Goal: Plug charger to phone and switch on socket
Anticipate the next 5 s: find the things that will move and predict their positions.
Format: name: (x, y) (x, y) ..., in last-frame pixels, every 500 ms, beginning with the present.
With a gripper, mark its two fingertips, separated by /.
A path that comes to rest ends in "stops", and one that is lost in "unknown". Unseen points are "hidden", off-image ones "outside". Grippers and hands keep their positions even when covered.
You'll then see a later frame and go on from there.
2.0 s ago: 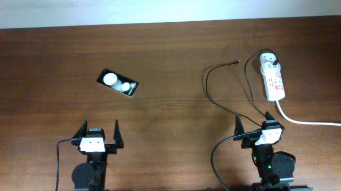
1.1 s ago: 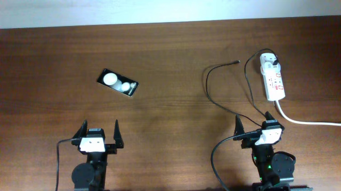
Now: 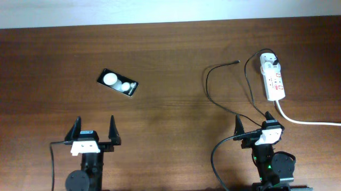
robot's left gripper: (80, 118)/(111, 116) (66, 117)/(102, 116) (94, 105)/(123, 104) (100, 110)/(127, 108) (81, 103)/(108, 87) (96, 84)/(115, 66) (110, 90)/(123, 72) (110, 92)/(122, 74) (110, 91)/(122, 73) (111, 92)/(122, 77) (112, 94)/(127, 81)

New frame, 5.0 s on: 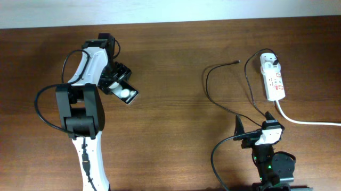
black Galaxy phone: (120, 88) (120, 88) (121, 91) (116, 78) (116, 64) (108, 107) (129, 117) (136, 116) (139, 114) stops
robot's left gripper: (112, 94)/(127, 81) (115, 95)/(128, 84) (114, 95)/(127, 85) (109, 82)/(123, 72) (108, 62)/(128, 52) (96, 117)/(117, 105) (123, 124)/(137, 111) (131, 125)/(144, 110) (132, 124)/(145, 109) (135, 121)/(144, 103) (136, 121)/(145, 103)
robot's right gripper: (238, 116)/(266, 113) (238, 116)/(266, 113) (238, 116)/(266, 113) (238, 116)/(266, 113) (238, 116)/(266, 113) (238, 116)/(266, 113) (238, 116)/(266, 113) (236, 116)/(262, 113) (213, 137)/(215, 136) (205, 147)/(208, 145) (169, 132)/(186, 128)

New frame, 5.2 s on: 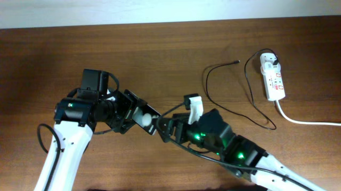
black Galaxy phone: (140, 113) (140, 113) (140, 113) (143, 113) (152, 115) (162, 119) (169, 123) (150, 128) (146, 129) (145, 124) (147, 111)
robot's left gripper: (135, 121)/(145, 103) (135, 121)/(145, 103) (136, 121)/(144, 103) (140, 120)/(149, 103) (134, 120)/(147, 96) (117, 139)/(136, 128) (144, 137)/(145, 121) (142, 131)/(141, 120) (138, 124)/(138, 119) (141, 118)/(141, 117) (140, 104)/(140, 103)
robot's right gripper: (154, 121)/(173, 117) (144, 113)/(156, 113) (144, 113)/(152, 113) (147, 114)/(151, 114) (149, 117)/(150, 117) (173, 119)/(173, 119) (175, 123)/(175, 124) (151, 129)/(151, 129) (150, 130)/(150, 131) (150, 128)/(150, 129) (151, 125)/(158, 134)

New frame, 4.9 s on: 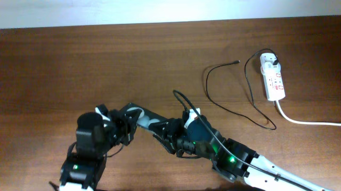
black Galaxy phone: (144, 118) (146, 113) (146, 115) (145, 117) (145, 117) (144, 118) (144, 118) (144, 118) (147, 112) (150, 105) (150, 105)
black charger cable: (241, 92) (241, 92) (241, 92) (241, 92) (241, 92) (247, 97) (248, 102) (248, 102) (245, 106) (236, 120) (232, 125)
robot's left gripper: (139, 113)/(139, 112) (136, 103)/(136, 103) (143, 107)/(143, 106) (143, 107)/(143, 106) (142, 106)/(143, 106) (143, 109)/(143, 108) (142, 109)/(142, 108) (143, 109)/(143, 108) (145, 98)/(145, 98) (151, 94)/(151, 94) (151, 94)/(151, 94)
robot's right gripper: (150, 127)/(153, 134) (164, 120)/(183, 127) (211, 98)/(234, 110) (222, 56)/(238, 66) (220, 62)/(228, 69) (207, 88)/(208, 88) (198, 87)/(209, 88) (203, 90)/(203, 90) (216, 98)/(216, 98) (190, 143)/(190, 143) (174, 147)/(174, 147)

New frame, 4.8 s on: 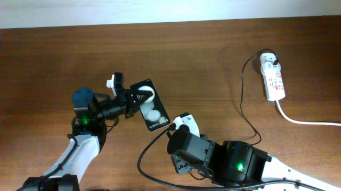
robot's right gripper: (176, 148)/(176, 148) (169, 149)/(169, 149) stops

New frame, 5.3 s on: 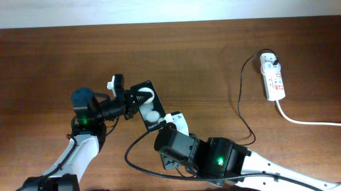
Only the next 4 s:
black Galaxy phone: (150, 106) (150, 107) (149, 107) (148, 106) (149, 107) (160, 97) (174, 90) (179, 91) (178, 91)
black charger cable: (228, 124) (228, 124) (226, 124) (225, 124) (225, 124) (225, 120) (225, 116) stops
robot's left gripper: (151, 96)/(151, 96) (152, 97)/(152, 97) (152, 97)/(152, 97) (151, 97)/(151, 97) (153, 99)/(153, 98) (160, 91)/(160, 91) (177, 72)/(178, 72) (183, 83)/(184, 82) (178, 81)/(191, 75)
robot's right gripper: (165, 146)/(166, 146) (161, 145)/(169, 142) (163, 142)/(163, 142) (160, 141)/(160, 141) (159, 141)/(166, 138) (191, 139)/(209, 134) (216, 141)/(234, 136) (218, 141)/(236, 136) (217, 140)/(239, 135)

